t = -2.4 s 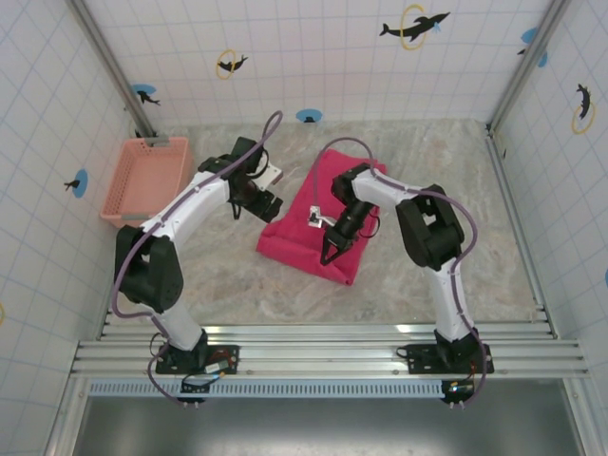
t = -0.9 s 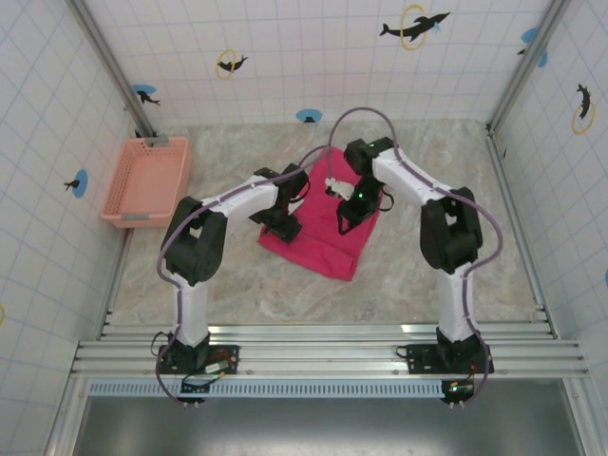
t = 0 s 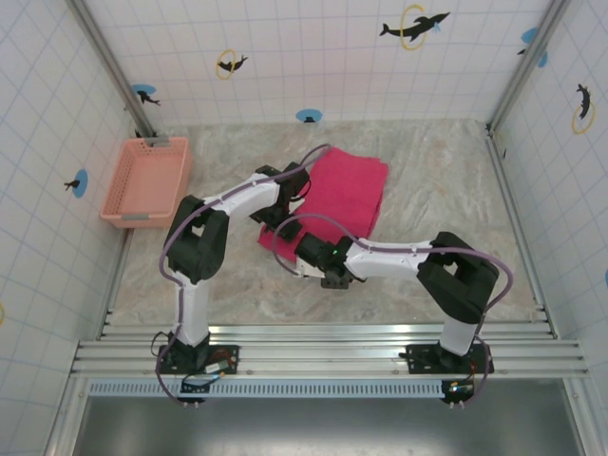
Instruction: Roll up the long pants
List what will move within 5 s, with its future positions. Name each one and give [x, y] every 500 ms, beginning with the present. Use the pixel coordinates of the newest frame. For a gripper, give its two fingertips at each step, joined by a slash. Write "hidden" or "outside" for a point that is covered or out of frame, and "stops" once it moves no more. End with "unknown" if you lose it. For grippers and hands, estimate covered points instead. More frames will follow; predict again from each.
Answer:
magenta long pants: [327, 213] [324, 215] [318, 221] [321, 224] [325, 223] [326, 222] [327, 220] [325, 218] [320, 212] [313, 228] [323, 232]
robot's left gripper: [262, 223]/[287, 240] [263, 222]/[288, 239] [246, 202]/[275, 214] [243, 188]/[273, 200] [265, 201]/[292, 214] [272, 217]/[297, 229] [275, 215]/[300, 228] [276, 214]/[300, 228] [273, 212]/[297, 226] [266, 205]/[292, 219] [257, 192]/[285, 205]
robot's right gripper: [334, 277]/[336, 258] [330, 262]/[331, 257] [319, 270]/[319, 268] [329, 252]/[330, 252] [335, 257]/[337, 257] [335, 255]/[339, 256] [334, 249]/[346, 232] [328, 279]/[332, 258] [330, 253]/[331, 250] [316, 263]/[317, 261] [326, 247]/[327, 247]

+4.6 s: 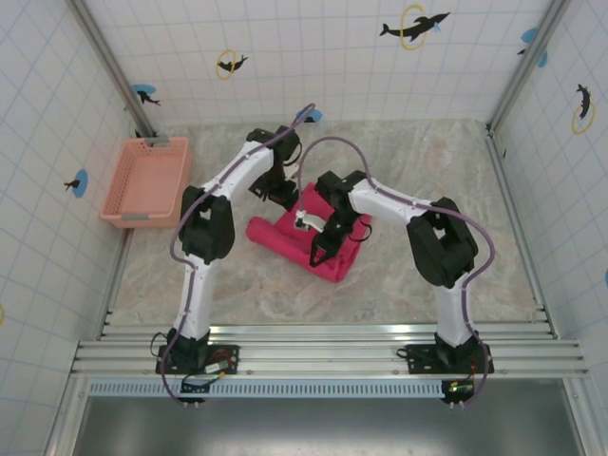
magenta long pants: [312, 233] [326, 232] [330, 232] [332, 231] [337, 230] [339, 229] [338, 226] [337, 219] [320, 241] [318, 244] [321, 240]
robot's left gripper: [263, 198]/[290, 211] [258, 193]/[286, 206] [268, 196]/[295, 210] [272, 208]/[297, 221] [280, 209]/[305, 222] [282, 209]/[306, 222] [282, 208]/[306, 222] [281, 206]/[307, 220] [266, 185]/[294, 197] [272, 188]/[301, 200] [287, 202]/[313, 215]
robot's right gripper: [313, 264]/[314, 263] [329, 247]/[330, 248] [336, 249]/[338, 250] [338, 249]/[340, 249] [342, 246]/[357, 241] [326, 258]/[342, 239] [329, 268]/[341, 248] [339, 255]/[344, 245] [313, 265]/[318, 263] [333, 252]/[338, 254] [333, 253]/[339, 255]

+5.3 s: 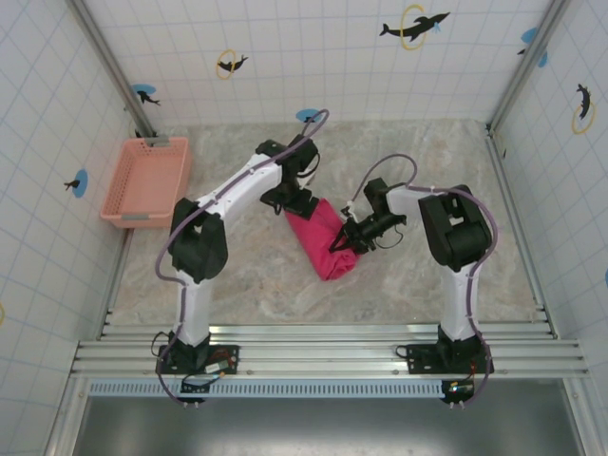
magenta long pants: [323, 237] [323, 231] [329, 223] [338, 214] [348, 203] [262, 155] [183, 122] [144, 151] [144, 169] [148, 182] [154, 190]
robot's left gripper: [278, 206]/[307, 218] [286, 248]/[314, 242] [311, 227]/[331, 214] [333, 211]/[336, 208] [340, 198]/[348, 195] [264, 160]/[274, 159] [167, 106]/[179, 102] [129, 138]/[139, 133] [131, 157]/[140, 152] [141, 176]/[151, 171] [146, 197]/[173, 185]
robot's right gripper: [332, 252]/[337, 256] [331, 247]/[336, 253] [333, 241]/[337, 247] [337, 234]/[342, 240] [341, 223]/[351, 240] [341, 240]/[355, 252] [344, 252]/[359, 267] [343, 256]/[359, 270] [337, 260]/[355, 273] [318, 258]/[341, 268] [311, 241]/[335, 248]

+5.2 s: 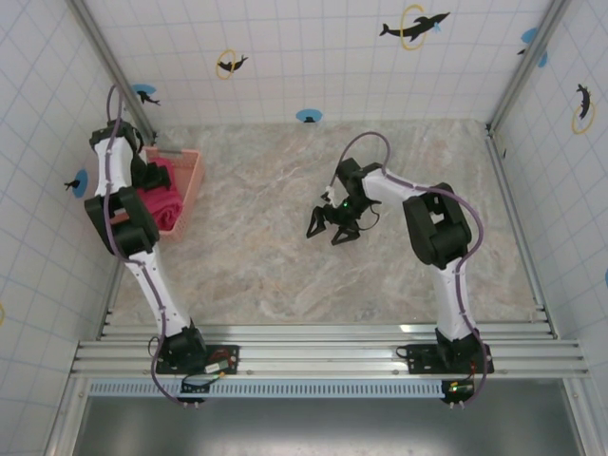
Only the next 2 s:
robot's left gripper: [138, 200]/[168, 190] [121, 212]/[156, 203] [168, 229]/[197, 220] [199, 219]/[228, 221] [214, 207]/[244, 218]
robot's right gripper: [309, 236]/[333, 243] [309, 235]/[332, 241] [367, 197]/[393, 198] [393, 207]/[423, 202] [401, 221]/[432, 215]

